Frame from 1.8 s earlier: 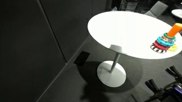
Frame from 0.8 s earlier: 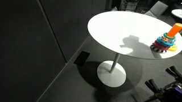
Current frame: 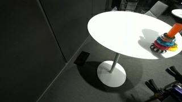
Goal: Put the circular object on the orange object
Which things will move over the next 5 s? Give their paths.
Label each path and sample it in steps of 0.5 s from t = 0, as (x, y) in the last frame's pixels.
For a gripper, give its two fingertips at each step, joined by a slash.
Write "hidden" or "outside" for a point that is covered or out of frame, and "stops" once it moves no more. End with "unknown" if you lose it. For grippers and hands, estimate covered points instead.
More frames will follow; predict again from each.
black robot gripper: outside outside outside outside (181, 25)/(176, 22) (181, 31)/(175, 27) (180, 36)/(174, 32) (179, 40)/(172, 35) (178, 42)/(171, 37) (179, 42)/(171, 38) (179, 42)/(171, 39)

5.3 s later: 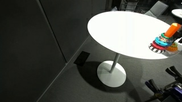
lime green bumpy ring: (173, 45) (173, 45) (173, 45) (173, 45) (172, 43) (173, 37) (177, 27) (178, 19) (178, 18) (178, 19) (178, 21)
black robot gripper: (180, 43)/(171, 39) (178, 42)/(170, 39) (177, 42)/(170, 40) (177, 43)/(170, 41) (176, 42)/(172, 41) (177, 36)/(173, 35) (180, 26)/(176, 25) (180, 18)/(177, 17) (180, 17)/(177, 16) (180, 19)/(177, 18) (179, 20)/(176, 20)

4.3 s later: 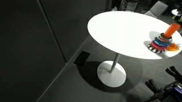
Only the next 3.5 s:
lime green bumpy ring: (178, 19) (178, 20) (178, 22) (177, 24) (177, 24) (176, 25) (174, 27) (168, 35)
black robot gripper: (180, 18)/(177, 18) (179, 20)/(176, 19) (178, 22)/(177, 20) (177, 24)/(177, 22) (175, 25)/(177, 22) (174, 25)/(176, 22) (173, 26)/(176, 23) (174, 26)/(178, 22)

